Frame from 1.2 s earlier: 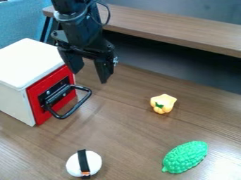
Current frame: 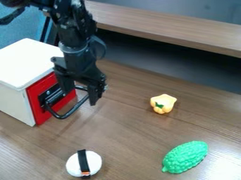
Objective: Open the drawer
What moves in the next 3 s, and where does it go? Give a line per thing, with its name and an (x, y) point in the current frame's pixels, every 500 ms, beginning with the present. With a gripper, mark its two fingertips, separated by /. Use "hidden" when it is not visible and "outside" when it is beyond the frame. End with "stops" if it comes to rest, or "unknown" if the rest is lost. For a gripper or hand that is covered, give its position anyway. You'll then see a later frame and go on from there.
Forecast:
red-fronted wooden drawer with black handle: (33, 83) (33, 83) (33, 83) (40, 86) (52, 92) (64, 98) (68, 100)
black robot gripper: (68, 93)/(93, 105) (62, 103)/(86, 115) (62, 112)/(84, 125) (71, 122)/(94, 136) (88, 130)/(111, 146) (102, 137)/(126, 155) (107, 142)/(131, 161)

